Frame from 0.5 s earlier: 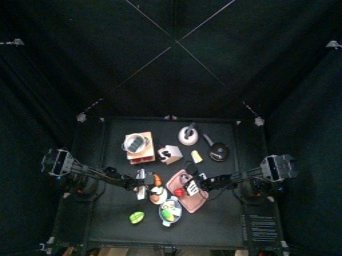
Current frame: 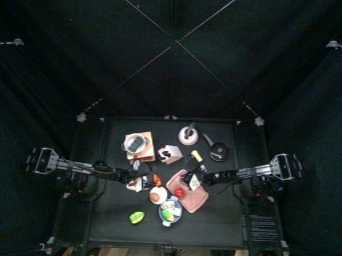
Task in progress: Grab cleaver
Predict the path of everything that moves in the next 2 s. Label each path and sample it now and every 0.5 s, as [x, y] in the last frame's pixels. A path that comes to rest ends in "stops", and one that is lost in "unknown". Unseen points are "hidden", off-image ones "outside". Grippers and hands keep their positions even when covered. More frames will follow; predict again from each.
robot's left gripper: [154, 176] [151, 161] [154, 148] [157, 144] [160, 144]
robot's right gripper: [185, 178] [187, 157] [187, 152] [184, 152] [184, 152]

